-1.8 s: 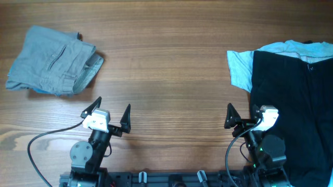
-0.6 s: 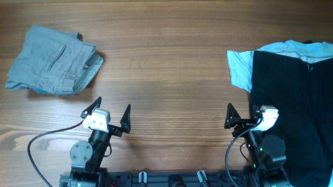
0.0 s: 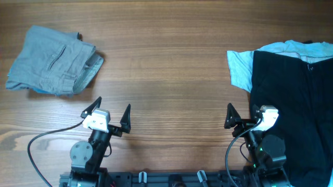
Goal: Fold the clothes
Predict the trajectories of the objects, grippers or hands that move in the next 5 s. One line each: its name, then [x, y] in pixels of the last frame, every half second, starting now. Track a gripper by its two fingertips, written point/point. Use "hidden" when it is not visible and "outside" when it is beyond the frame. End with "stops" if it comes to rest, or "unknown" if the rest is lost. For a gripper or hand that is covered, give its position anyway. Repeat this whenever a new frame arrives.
black shorts: [296, 117] [296, 117] [296, 117] [296, 117] [296, 117] [296, 117] [296, 117] [296, 117] [296, 117] [301, 119] [245, 94]
robot's left gripper: [102, 97]/[129, 105] [102, 97]/[129, 105] [102, 97]/[129, 105] [102, 97]/[129, 105] [103, 97]/[129, 105] [105, 95]/[132, 106] [109, 71]/[135, 72] [113, 68]/[138, 70] [113, 68]/[138, 69] [113, 68]/[138, 69] [75, 54]/[111, 56]
robot's right gripper: [229, 104]/[253, 106] [229, 104]/[253, 106] [229, 104]/[253, 106] [229, 104]/[253, 106] [230, 104]/[253, 106] [225, 100]/[246, 100] [213, 68]/[239, 69] [247, 50]/[266, 59] [252, 63]/[260, 67] [279, 48]/[279, 48] [168, 54]/[173, 51]

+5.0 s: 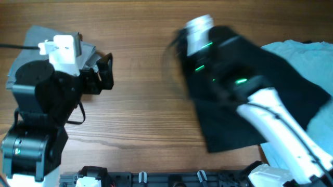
black shorts: [245, 94] [232, 97] [221, 100] [222, 100] [186, 84] [162, 74] [162, 74] [162, 74] [159, 72] [156, 68] [154, 66]
robot's left gripper: [75, 54]/[111, 56] [91, 44]/[123, 46] [159, 45]/[177, 52] [176, 66]/[184, 70] [154, 51]/[154, 51] [106, 46]/[124, 40] [160, 30]/[163, 31] [158, 46]/[160, 47] [117, 40]/[133, 38] [107, 46]/[131, 43] [80, 77]/[105, 69]
robot's right gripper: [168, 54]/[173, 51] [186, 55]/[208, 52] [220, 64]/[242, 69] [210, 73]/[232, 78] [211, 75]/[232, 80] [222, 70]/[240, 77] [232, 69]/[250, 78] [235, 70]/[255, 80] [230, 64]/[245, 73] [233, 74]/[233, 74] [230, 66]/[245, 73]

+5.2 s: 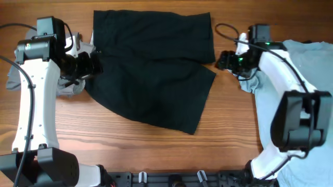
black shorts: [154, 66] [155, 66] [162, 65] [165, 64] [165, 65] [165, 65] [165, 64] [169, 72] [166, 71] [166, 71] [172, 78]
robot's left gripper: [77, 79]/[103, 70] [77, 81]/[103, 71] [78, 82]/[104, 72] [80, 107]/[99, 95] [95, 101]/[97, 100] [97, 103]/[97, 102] [89, 106]/[89, 106] [78, 100]/[78, 100] [83, 71]/[83, 70] [79, 79]/[99, 65] [93, 89]/[110, 83]
robot's right gripper: [217, 66]/[233, 71] [213, 75]/[213, 75] [237, 61]/[250, 67] [223, 86]/[237, 92] [214, 117]/[227, 123] [212, 124]/[212, 124] [236, 99]/[236, 100] [247, 67]/[247, 67] [228, 46]/[228, 46] [222, 49]/[242, 58] [223, 84]/[237, 90]

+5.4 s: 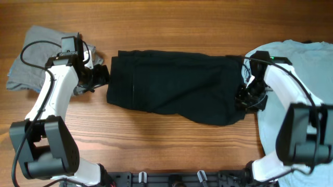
black shorts: [178, 85] [184, 86] [176, 90] [162, 96] [170, 98] [179, 101] [184, 102] [187, 102] [197, 106] stops
robot's left gripper: [93, 86]/[111, 80] [115, 83]/[134, 80] [130, 98]/[130, 98] [132, 71]/[132, 71] [186, 101]/[205, 108] [153, 84]/[176, 86] [142, 79]/[165, 79] [142, 79]/[165, 79] [142, 78]/[166, 79] [150, 81]/[171, 82] [180, 114]/[180, 114]
robot's right gripper: [236, 109]/[245, 113] [236, 88]/[256, 97] [235, 90]/[255, 99] [235, 90]/[255, 99] [235, 90]/[255, 99] [217, 92]/[236, 97] [203, 90]/[217, 93] [201, 87]/[201, 87] [220, 96]/[223, 97] [221, 90]/[229, 94] [220, 93]/[220, 93]

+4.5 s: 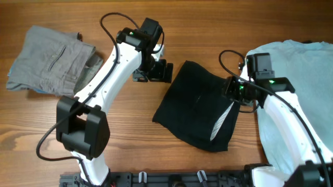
black shorts: [197, 106] [197, 106] [194, 104] [193, 103] [193, 103] [193, 103] [193, 103] [192, 102] [191, 102] [194, 102] [193, 99]
robot's left gripper: [150, 81]/[171, 82] [180, 114]/[180, 114] [158, 90]/[158, 90] [150, 70]/[164, 67] [154, 112]/[168, 108] [154, 100]/[154, 100] [128, 63]/[135, 59] [127, 75]/[143, 70] [144, 118]/[167, 109] [166, 117]/[178, 108] [162, 99]/[166, 96]
robot's right gripper: [221, 90]/[229, 94] [220, 93]/[220, 93] [220, 86]/[220, 86] [217, 92]/[218, 93] [216, 99]/[217, 99] [222, 86]/[223, 86] [222, 85]/[224, 86] [217, 97]/[218, 98] [215, 103]/[216, 104] stops

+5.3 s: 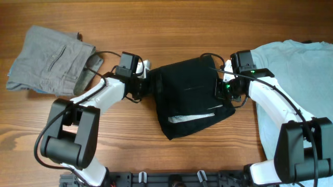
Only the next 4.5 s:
black shorts: [191, 96] [199, 98] [197, 98] [198, 97] [200, 96] [198, 95] [113, 41] [66, 53] [60, 63] [62, 66]
robot's left gripper: [151, 92]/[169, 87] [168, 98]/[183, 93] [147, 80]/[160, 72] [160, 108]/[174, 101] [183, 106]/[198, 98] [185, 100]/[186, 99] [118, 26]/[119, 26] [44, 46]/[49, 38] [22, 96]/[23, 71] [49, 67]/[49, 67]
robot's right gripper: [213, 95]/[214, 95] [211, 99]/[212, 99] [208, 92]/[210, 93] [216, 101]/[216, 101] [216, 104]/[216, 104] [217, 106]/[217, 106] [224, 90]/[225, 90] stops

